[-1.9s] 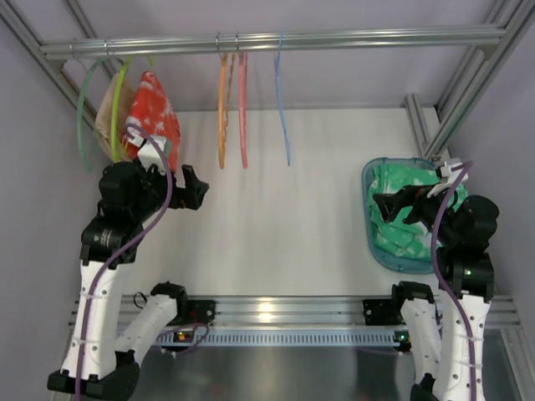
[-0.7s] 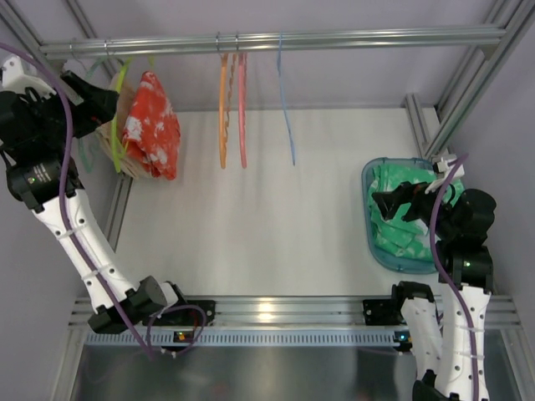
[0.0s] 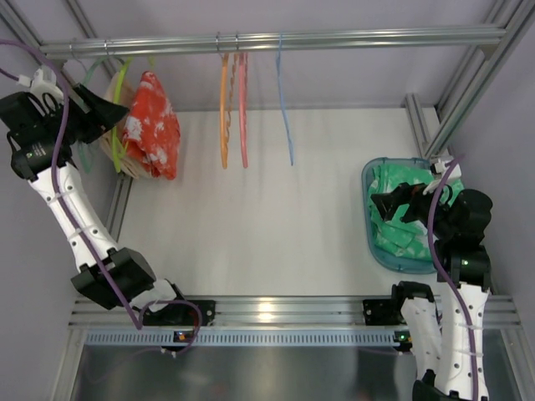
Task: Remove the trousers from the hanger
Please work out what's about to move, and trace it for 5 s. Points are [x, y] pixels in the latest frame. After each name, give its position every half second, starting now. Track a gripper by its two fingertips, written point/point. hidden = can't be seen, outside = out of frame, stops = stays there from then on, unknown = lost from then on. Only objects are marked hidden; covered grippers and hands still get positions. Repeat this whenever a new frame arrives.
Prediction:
red and white tie-dye trousers: [152, 127] [156, 131] [154, 129] [154, 130] [153, 133] [154, 134] [148, 124] [147, 117] [153, 115] [165, 112] [163, 122]
lime green hanger: [125, 109] [134, 109] [140, 109] [141, 109] [143, 108] [144, 107] [146, 108] [148, 108] [151, 108] [155, 107] [155, 107]
robot's left gripper: [110, 121]/[128, 111] [147, 115]/[155, 111] [169, 112]/[173, 108] [171, 105]/[171, 104] [173, 103]/[173, 102] [177, 100]/[177, 100] [178, 105]/[179, 105] [177, 109]/[179, 109] [180, 109]/[184, 109] [184, 108]/[190, 109] [184, 105]/[190, 104]

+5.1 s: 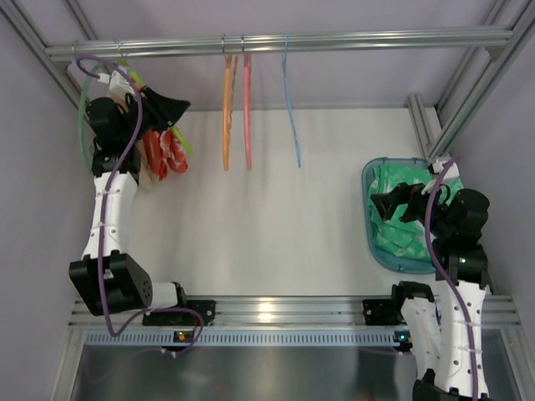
red and white tie-dye trousers: [155, 132] [169, 154] [166, 150] [158, 136] [162, 129] [155, 129] [166, 140] [182, 125] [193, 109] [178, 101] [198, 94]
lime green hanger: [154, 107] [155, 107] [153, 108] [142, 110] [138, 111] [135, 110] [141, 112] [161, 109] [176, 98] [177, 92] [189, 87]
robot's left gripper: [183, 104]/[190, 102] [185, 97]/[202, 97] [183, 102]/[201, 100] [165, 116]/[176, 101] [159, 109]/[163, 97] [148, 110]/[149, 97] [152, 108]/[152, 108] [170, 106]/[170, 105] [193, 108]/[194, 108] [196, 106]/[197, 106] [206, 108]/[207, 109]

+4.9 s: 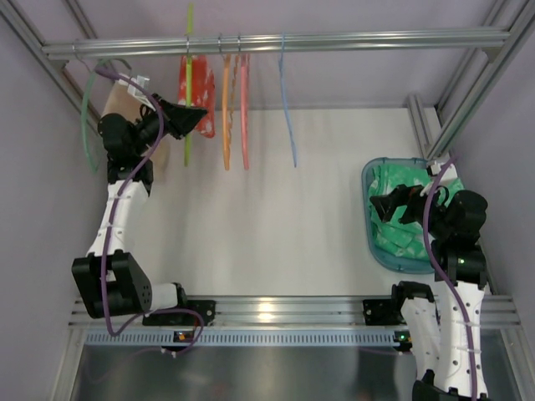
red and white tie-dye trousers: [197, 92] [200, 105] [184, 147] [178, 181] [169, 161] [174, 164] [167, 166] [167, 164] [169, 162] [175, 163] [177, 166]
lime green hanger: [189, 85] [190, 96] [172, 135] [168, 156] [152, 138] [153, 141] [152, 141] [151, 142] [153, 144] [157, 148] [157, 148]
robot's left gripper: [204, 107]/[206, 108] [206, 112]/[207, 112] [193, 140]/[194, 139] [184, 145]/[185, 143] [171, 129]/[172, 128] [172, 132]/[172, 131] [171, 132]/[171, 131] [171, 134]/[171, 132] [171, 134]/[171, 133] [176, 140]/[176, 139] [175, 139]/[175, 137]
robot's right gripper: [372, 197]/[399, 192] [372, 197]/[399, 192] [367, 191]/[392, 183] [301, 204]/[320, 177] [218, 218]/[237, 185] [186, 203]/[207, 171] [167, 184]/[186, 162] [167, 178]/[177, 166] [178, 170]/[179, 169] [187, 175]/[189, 173] [185, 174]/[186, 173]

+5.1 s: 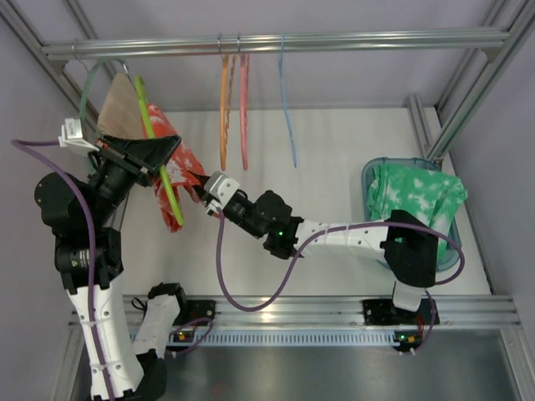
red and white tie-dye trousers: [177, 167] [181, 166] [189, 168] [197, 152] [213, 118] [260, 100] [349, 156] [459, 185] [469, 218] [438, 215] [409, 203]
lime green hanger: [157, 148] [157, 150] [161, 158] [167, 168] [173, 185] [175, 196] [174, 189] [178, 186] [179, 184] [180, 178] [182, 164]
robot's left gripper: [175, 139]/[175, 137] [178, 144]/[178, 143] [183, 157]/[183, 156] [189, 173]/[190, 172] [197, 195]/[198, 194] [199, 203]/[200, 203] [197, 198]/[198, 198] [201, 194]/[202, 193] [202, 193]/[203, 192] [203, 193]/[204, 192] [205, 182]/[206, 182]
robot's right gripper: [185, 173]/[186, 172] [184, 162]/[185, 161] [200, 145]/[201, 143] [214, 121]/[215, 120] [232, 69]/[234, 68] [315, 48]/[317, 47] [378, 119]/[379, 118] [533, 164]/outside [533, 200]/[533, 201] [483, 162]/[484, 163] [414, 151]/[435, 157]

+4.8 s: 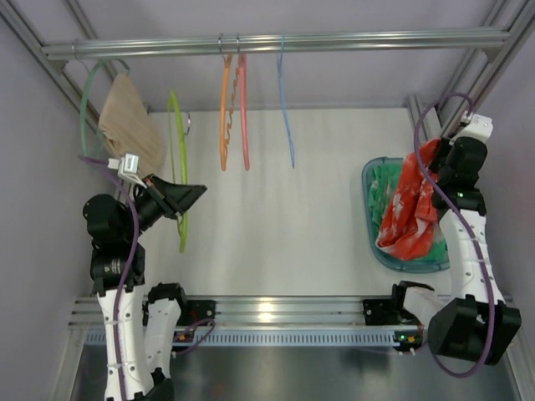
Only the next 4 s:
red and white tie-dye trousers: [411, 204] [404, 202] [399, 202] stops
lime green hanger: [180, 170] [186, 152] [186, 119] [188, 93] [191, 88] [193, 92] [196, 96] [199, 107] [193, 107]
robot's left gripper: [203, 186]/[204, 186] [207, 167]/[207, 167] [204, 131]/[204, 131] [205, 109]/[205, 109] [210, 105]/[210, 105] [210, 107]/[210, 107] [210, 104]/[210, 104] [201, 116]/[206, 113] [171, 145]/[196, 142]
robot's right gripper: [444, 153]/[445, 153] [401, 155]/[431, 163] [411, 135]/[445, 142] [410, 138]/[444, 145] [409, 138]/[443, 145] [410, 138]/[444, 145] [410, 138]/[445, 145] [409, 139]/[443, 146] [407, 143]/[443, 146]

